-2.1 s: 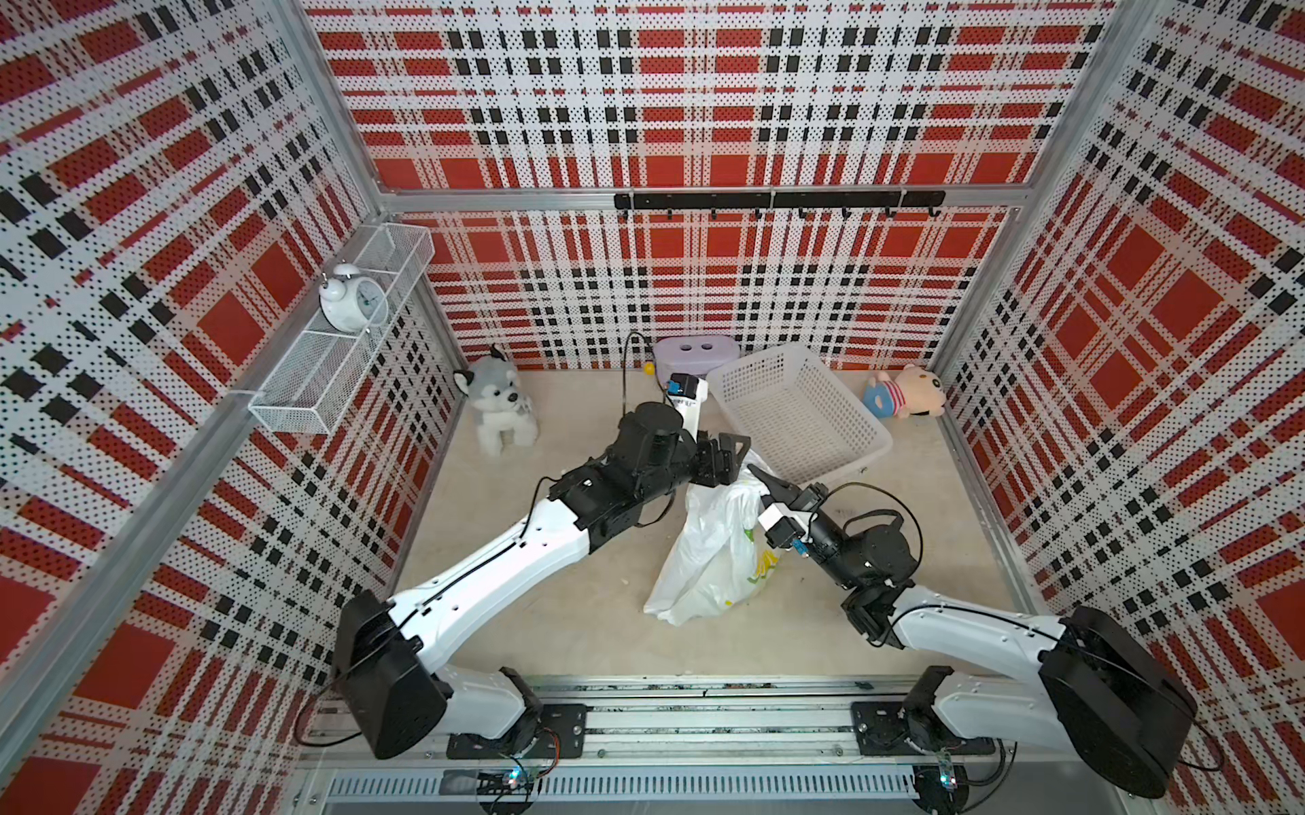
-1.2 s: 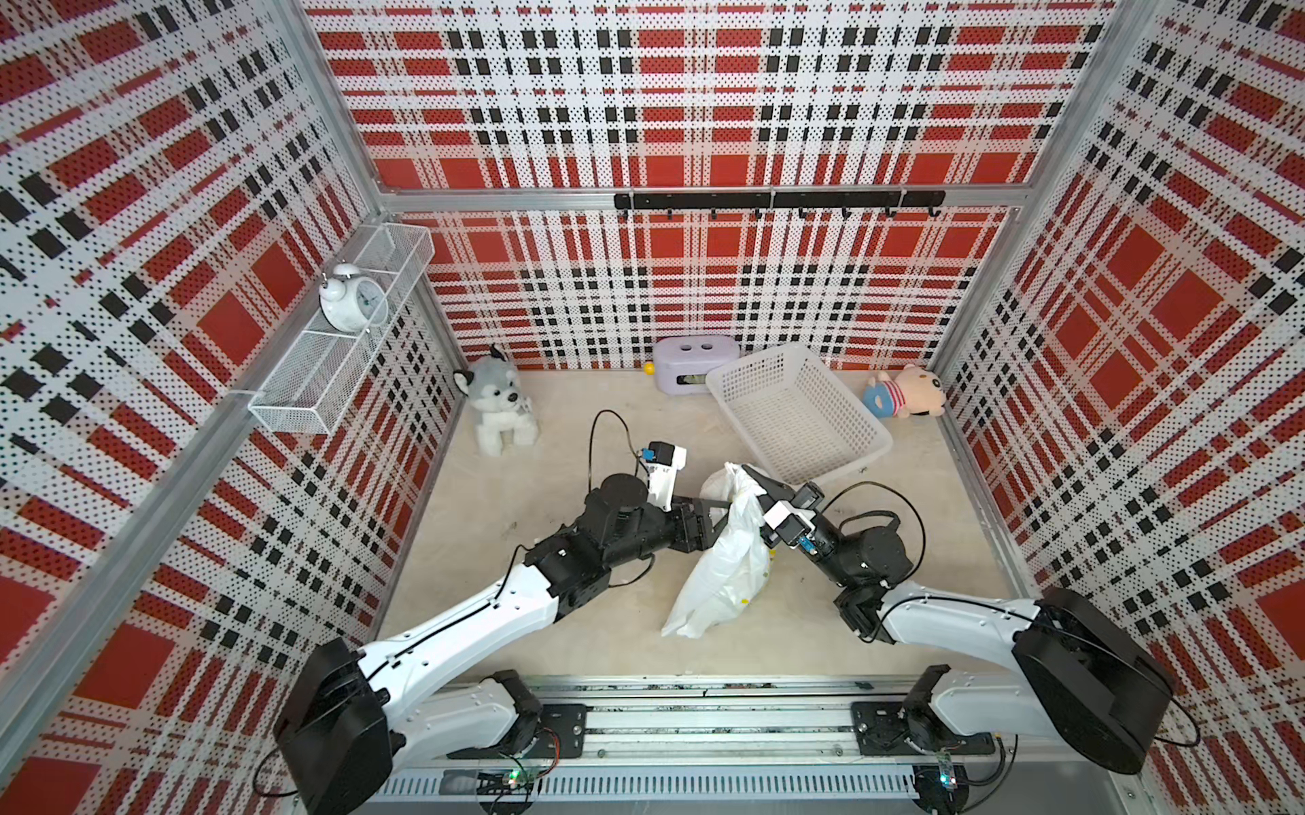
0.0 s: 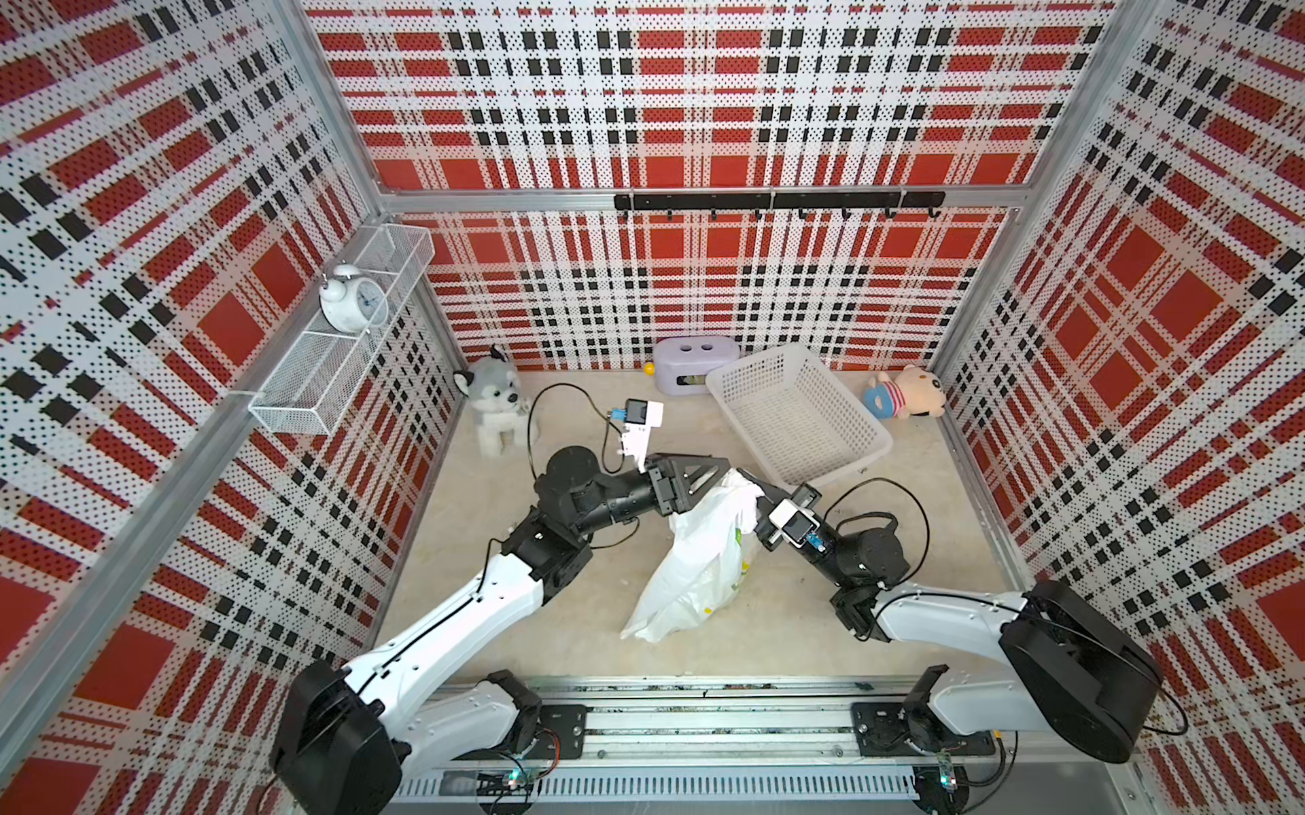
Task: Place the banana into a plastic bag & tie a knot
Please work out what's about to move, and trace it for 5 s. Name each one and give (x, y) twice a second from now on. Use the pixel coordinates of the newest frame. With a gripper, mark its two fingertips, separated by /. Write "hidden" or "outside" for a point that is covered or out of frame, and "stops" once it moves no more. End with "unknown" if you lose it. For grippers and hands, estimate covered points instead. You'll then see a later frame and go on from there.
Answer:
robot's left gripper: (710, 458)/(725, 462) (716, 472)/(729, 476) (717, 476)/(718, 477) (715, 480)/(722, 481) (722, 468)/(730, 470) (727, 471)/(728, 471) (721, 474)/(721, 474) (711, 480)/(712, 480) stops
robot's right gripper: (737, 472)/(738, 470) (736, 473)/(737, 471) (734, 475)/(736, 473) (733, 476)/(734, 474) (732, 477)/(733, 476) (732, 477)/(733, 476) (722, 490)/(742, 464) (745, 509)/(771, 477) (735, 538)/(749, 520) (728, 532)/(741, 516) (728, 548)/(736, 526)

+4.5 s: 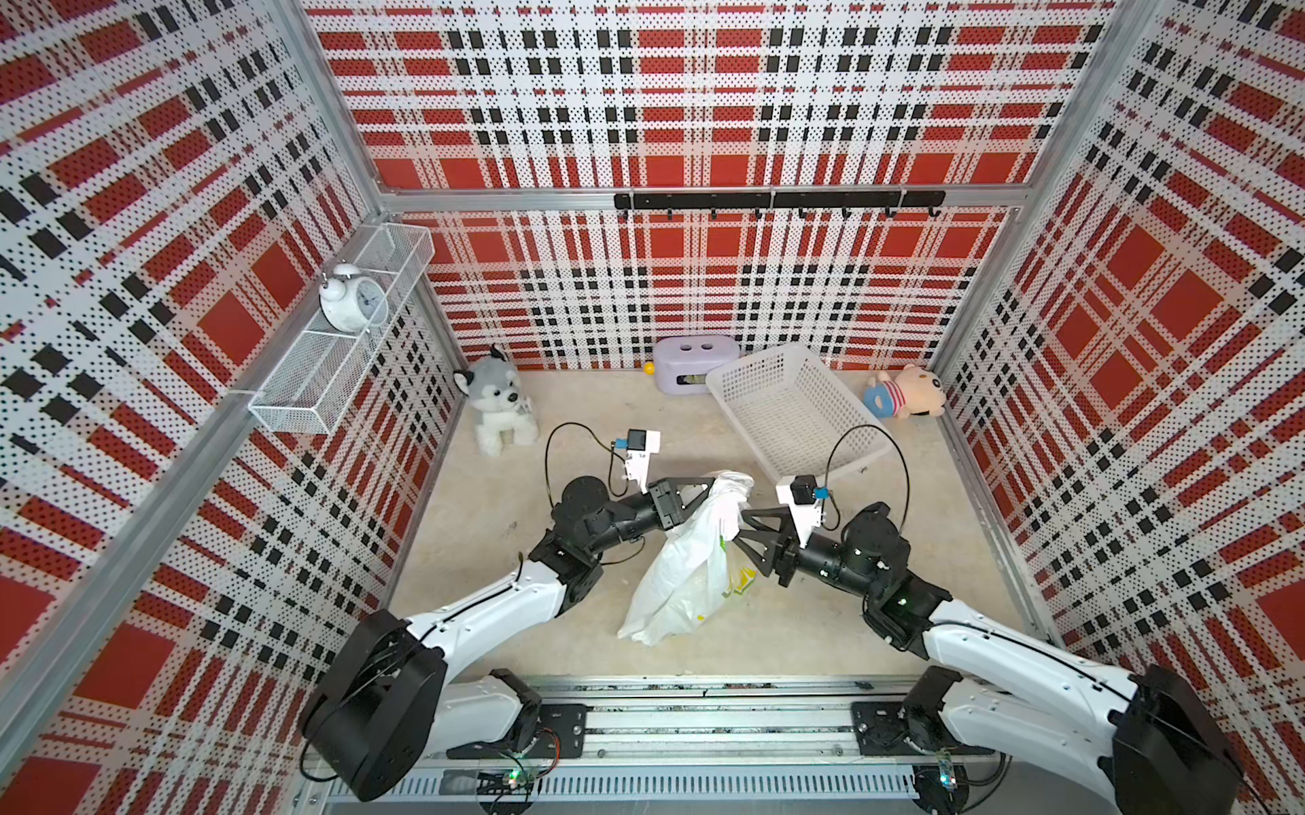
white plastic bag: (689, 562) (689, 562) (694, 562) (714, 560) (716, 559) (718, 548) (712, 522) (696, 497) (692, 511) (698, 527) (701, 532)
robot's left gripper: (715, 483)/(715, 483) (714, 483)/(715, 483) (715, 483)/(715, 483) (696, 472)/(697, 472) (678, 462)/(679, 462) (656, 457)/(657, 457) (623, 425)/(624, 424) (587, 386)/(588, 386) (606, 472)/(607, 472) (564, 464)/(586, 451) (500, 458)/(543, 430)
robot's right gripper: (729, 533)/(741, 516) (727, 546)/(735, 525) (721, 518)/(722, 517) (742, 521)/(743, 520) (753, 528)/(754, 527) (774, 518)/(776, 518) (791, 492)/(792, 491) (778, 446)/(779, 446) (767, 509)/(769, 509) (770, 489)/(772, 489) (806, 467)/(861, 461)

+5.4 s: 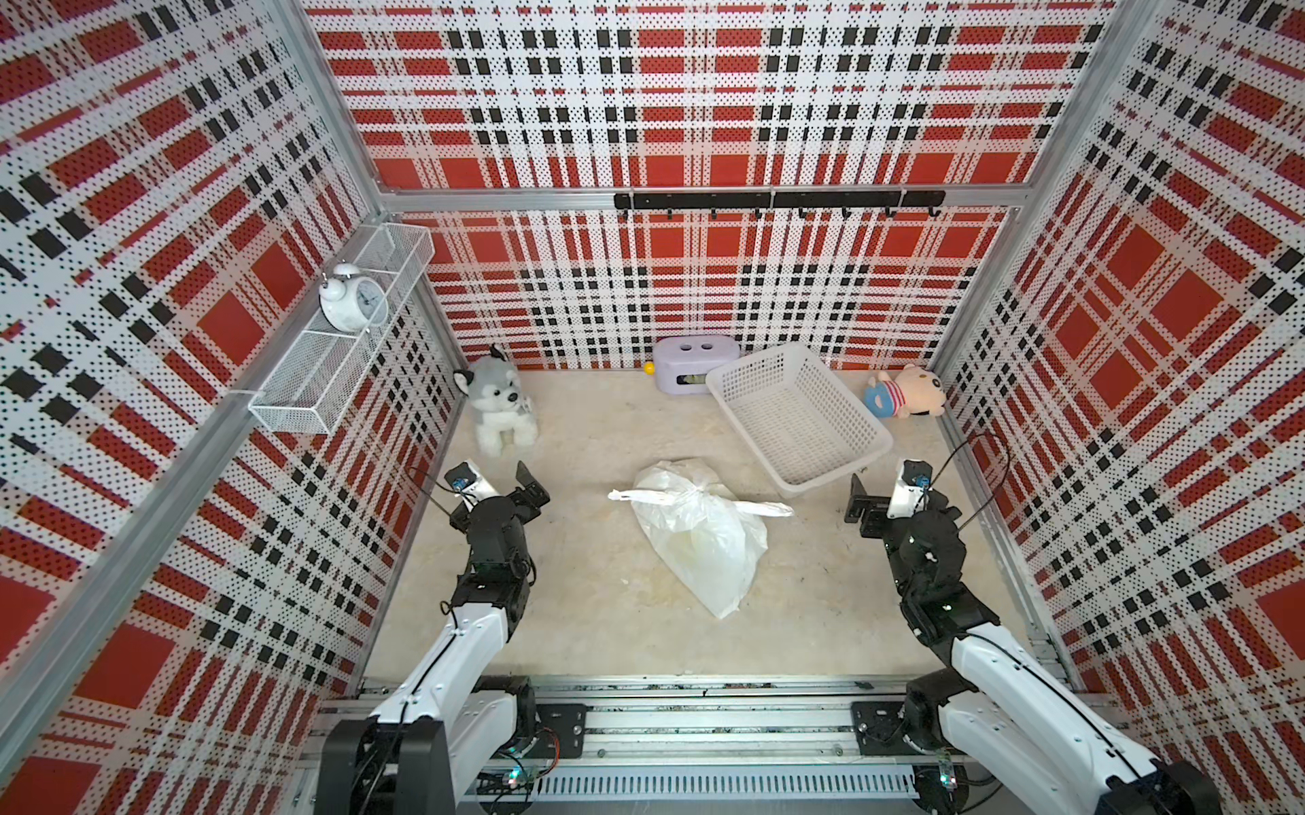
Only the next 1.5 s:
robot's left gripper: (472, 494)/(520, 466) (486, 503)/(537, 488) (497, 488)/(549, 475) (491, 483)/(543, 468)
robot's right gripper: (856, 476)/(914, 480) (884, 479)/(939, 492) (869, 480)/(921, 489) (850, 468)/(900, 469)

